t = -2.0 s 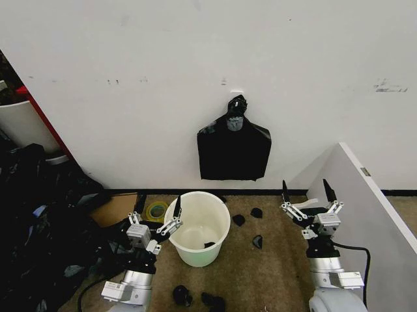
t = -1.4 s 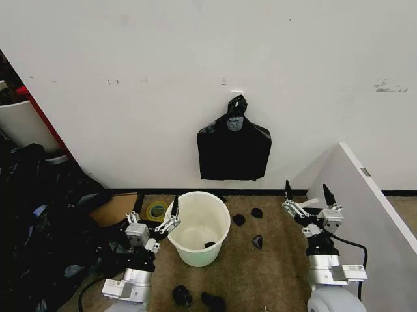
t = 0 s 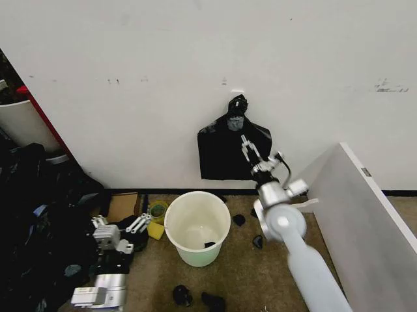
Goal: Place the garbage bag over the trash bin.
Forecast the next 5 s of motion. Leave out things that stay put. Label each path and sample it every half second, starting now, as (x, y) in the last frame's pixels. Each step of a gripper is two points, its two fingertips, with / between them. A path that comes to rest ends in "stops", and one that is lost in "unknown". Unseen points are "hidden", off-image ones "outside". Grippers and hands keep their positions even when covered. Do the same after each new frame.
black garbage bag: (235, 146) (235, 146) (235, 146) (235, 146) (235, 146) (233, 145) (229, 151) (224, 163) (227, 167) (230, 166) (231, 165)
robot's left gripper: (110, 197)/(144, 195) (101, 196)/(137, 194) (109, 199)/(144, 196) (109, 200)/(144, 197) (110, 201)/(144, 198) (111, 200)/(145, 197) (117, 199)/(150, 196) (115, 195)/(148, 193) (114, 193)/(147, 191) (118, 193)/(150, 190) (118, 193)/(150, 190)
robot's right gripper: (247, 142)/(240, 130) (235, 133)/(229, 119) (240, 135)/(234, 123) (239, 128)/(234, 118) (238, 123)/(237, 121) (236, 147)/(236, 147) (225, 195)/(225, 195) (214, 225)/(214, 225) (221, 228)/(221, 228) (239, 205)/(230, 215) (260, 212)/(238, 218)

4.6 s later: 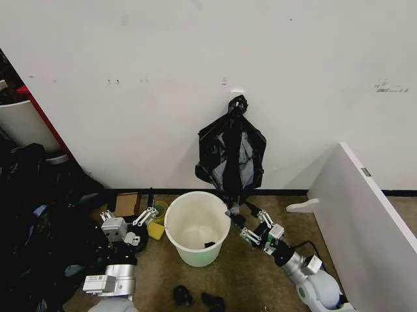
black garbage bag: (230, 166) (231, 165) (232, 165) (233, 164) (234, 163) (232, 163) (230, 164) (230, 163) (230, 163) (218, 167) (200, 175)
robot's left gripper: (118, 193)/(150, 190) (118, 193)/(150, 190) (117, 194)/(150, 191) (115, 195)/(148, 191) (126, 191)/(158, 190) (169, 170)/(191, 187) (201, 164)/(215, 183) (200, 165)/(207, 172) (205, 165)/(205, 165) (175, 166)/(175, 166) (142, 163)/(142, 163)
robot's right gripper: (243, 204)/(232, 216) (262, 213)/(240, 214) (257, 174)/(234, 181) (253, 172)/(242, 176) (244, 171)/(244, 171) (231, 173)/(231, 173) (228, 175)/(228, 175) (229, 176)/(229, 176) (230, 178)/(230, 178) (247, 192)/(246, 192) (238, 191)/(238, 191)

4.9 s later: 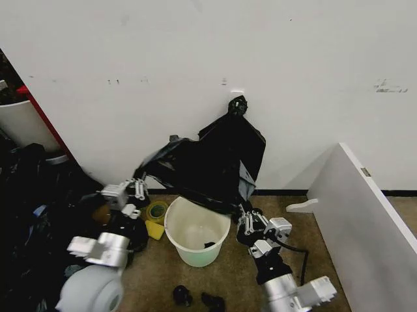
black garbage bag: (201, 172) (197, 184) (194, 195) (193, 202) (192, 204) (192, 207) (195, 211) (198, 216) (194, 221) (187, 227) (189, 231)
robot's left gripper: (143, 163)/(143, 163) (152, 171)/(153, 171) (158, 185)/(158, 185) (163, 192)/(163, 192) (166, 200)/(166, 200) (158, 196)/(158, 196) (166, 203)/(166, 203) (169, 216)/(169, 216) (147, 219)/(147, 219) (141, 233)/(141, 233) (145, 238)/(145, 238)
robot's right gripper: (239, 194)/(239, 194) (231, 192)/(231, 192) (210, 199)/(210, 199) (204, 196)/(204, 196) (205, 200)/(205, 200) (203, 195)/(202, 195) (226, 205)/(226, 205) (221, 230)/(221, 230) (225, 244)/(225, 244) (226, 255)/(226, 255) (233, 258)/(233, 258)

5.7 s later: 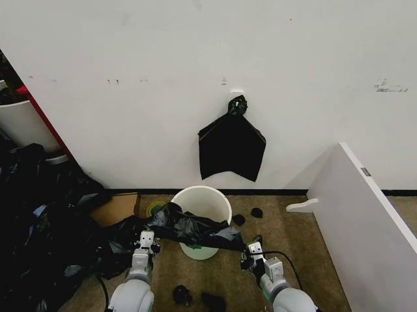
black garbage bag: (192, 228) (188, 227) (188, 227) (188, 227) (189, 227) (189, 227) (189, 226) (196, 226) (203, 228) (204, 231) (204, 231)
white plastic trash bin: (200, 222) (200, 222) (200, 222) (200, 222) (200, 222) (200, 222) (202, 222) (213, 225) (220, 230) (220, 233) (222, 233)
robot's left gripper: (149, 231)/(149, 231) (149, 229)/(154, 229) (130, 240)/(150, 241) (127, 233)/(156, 235) (124, 231)/(155, 231) (123, 228)/(154, 227) (121, 229)/(153, 228) (122, 228)/(154, 226) (124, 226)/(155, 224) (120, 227)/(152, 225) (122, 228)/(152, 227)
robot's right gripper: (240, 244)/(239, 244) (239, 238)/(232, 242) (232, 249)/(219, 274) (237, 183)/(217, 199) (224, 184)/(209, 195) (224, 190)/(213, 198) (221, 196)/(218, 198) (237, 217)/(237, 217) (252, 227)/(251, 227) (236, 210)/(220, 212) (223, 213)/(200, 227)

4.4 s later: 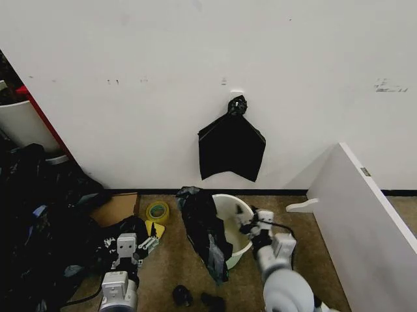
black garbage bag: (205, 231) (204, 231) (203, 231) (207, 231) (211, 230) (214, 230) (214, 230) (219, 226) (218, 207) (204, 197) (191, 186)
white plastic trash bin: (220, 233) (221, 233) (223, 233) (222, 233) (221, 233) (220, 233) (220, 233) (226, 243) (217, 233) (202, 212) (190, 200)
robot's left gripper: (121, 226)/(152, 224) (122, 228)/(152, 227) (130, 227)/(158, 225) (152, 220)/(178, 221) (187, 227)/(209, 228) (190, 228)/(214, 229) (194, 230)/(208, 230) (202, 232)/(203, 233) (189, 219)/(190, 219) (170, 193)/(171, 193) (157, 188)/(158, 188)
robot's right gripper: (250, 207)/(238, 206) (222, 212)/(199, 226) (218, 216)/(203, 223) (214, 217)/(212, 217) (225, 210)/(225, 210) (231, 215)/(231, 215) (231, 217)/(231, 217) (234, 209)/(234, 209) (253, 190)/(253, 190) (248, 211)/(248, 211) (247, 200)/(238, 200)

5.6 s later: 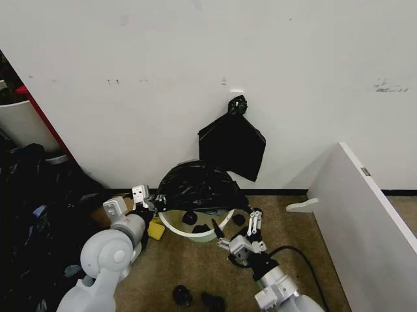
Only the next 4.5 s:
black garbage bag: (199, 189) (210, 192) (216, 193) (217, 192) (218, 191) (216, 197) (210, 198) (199, 184) (190, 185) (193, 192)
white plastic trash bin: (197, 203) (209, 204) (215, 204) (216, 204) (217, 204) (217, 202) (212, 196) (199, 184) (190, 186) (193, 193)
robot's left gripper: (165, 191)/(166, 191) (176, 192)/(177, 192) (188, 194)/(189, 194) (186, 192)/(187, 192) (183, 191)/(184, 191) (182, 190)/(183, 190) (183, 184)/(184, 184) (158, 180)/(159, 180) (153, 182)/(153, 182) (156, 186)/(156, 186)
robot's right gripper: (236, 201)/(213, 221) (248, 205)/(231, 231) (247, 200)/(231, 226) (247, 187)/(235, 211) (228, 201)/(221, 212) (219, 211)/(219, 211) (182, 261)/(182, 261) (211, 234)/(211, 234) (219, 225)/(217, 229) (235, 206)/(224, 227)

